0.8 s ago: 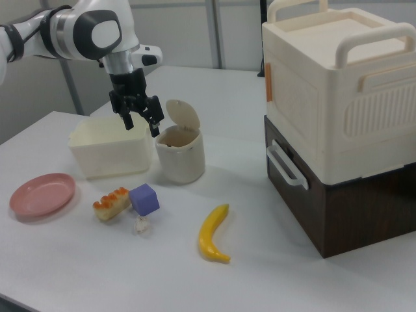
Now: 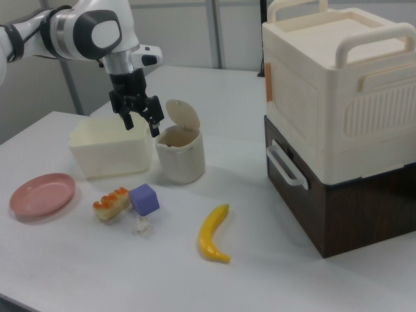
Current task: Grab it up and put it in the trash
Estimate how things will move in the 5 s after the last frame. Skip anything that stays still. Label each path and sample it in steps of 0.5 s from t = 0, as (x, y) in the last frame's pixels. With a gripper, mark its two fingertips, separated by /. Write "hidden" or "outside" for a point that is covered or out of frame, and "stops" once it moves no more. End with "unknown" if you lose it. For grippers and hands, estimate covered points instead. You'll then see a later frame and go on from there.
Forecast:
crumpled white paper ball: (141, 225) (141, 225) (141, 225) (141, 225) (141, 225) (141, 225) (141, 225) (141, 225) (142, 221) (143, 214) (148, 196)
gripper: (157, 136)/(133, 130) (160, 136)/(136, 130) (164, 137)/(140, 130) (163, 137)/(139, 130) (145, 152)/(121, 146) (116, 180)/(95, 172) (106, 192)/(86, 184) (151, 197)/(125, 193) (160, 226)/(134, 224) (154, 232)/(141, 231) (154, 193)/(149, 193)

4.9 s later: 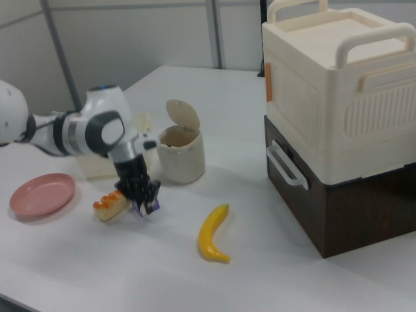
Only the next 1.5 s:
crumpled white paper ball: (144, 209) (157, 162) (167, 123) hidden
gripper: (152, 214)/(146, 213) (163, 147)/(158, 146) (179, 127)/(171, 123) (186, 124)/(168, 115)

